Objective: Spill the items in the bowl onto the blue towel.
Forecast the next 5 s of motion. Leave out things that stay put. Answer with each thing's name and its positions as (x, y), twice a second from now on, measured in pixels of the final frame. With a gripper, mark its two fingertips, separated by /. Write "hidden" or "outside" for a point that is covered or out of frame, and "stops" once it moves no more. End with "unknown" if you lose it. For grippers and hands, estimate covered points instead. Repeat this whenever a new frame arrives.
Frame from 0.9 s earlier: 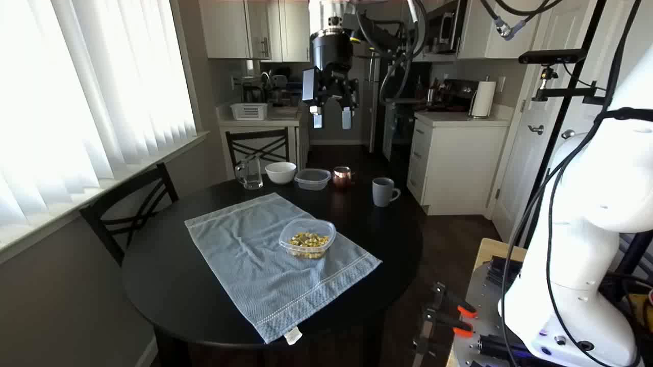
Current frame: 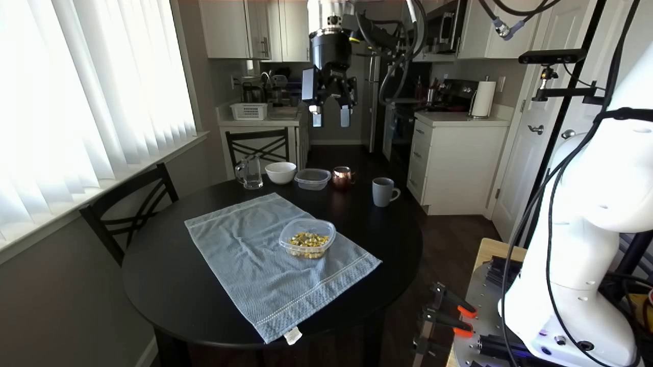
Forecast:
clear plastic bowl: (307, 239) (307, 239) (307, 239) (307, 239) (307, 239) (308, 239) (310, 237) (311, 237) (291, 214) (267, 178) (256, 193)
small yellow and white pieces: (307, 245) (307, 245) (307, 245) (307, 245) (307, 245) (307, 245) (310, 244) (309, 244) (289, 223) (269, 191) (267, 213)
robot gripper: (316, 126)/(345, 126) (276, 158)/(275, 166) (295, 215)/(284, 232) (295, 227)/(277, 246) (298, 233)/(278, 253) (303, 243)/(286, 260) (297, 244)/(291, 251) (293, 242)/(290, 246) (271, 205)/(269, 207) (251, 159)/(249, 160) (249, 171)/(247, 170)

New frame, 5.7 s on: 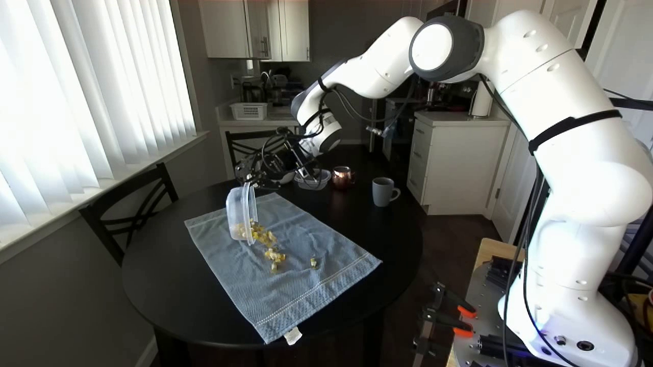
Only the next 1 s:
clear plastic bowl: (242, 213) (242, 209) (241, 182)
small yellow and white pieces: (265, 243) (276, 254) (276, 253)
robot gripper: (245, 186)/(244, 183) (247, 183)/(246, 180) (251, 159)/(250, 156)

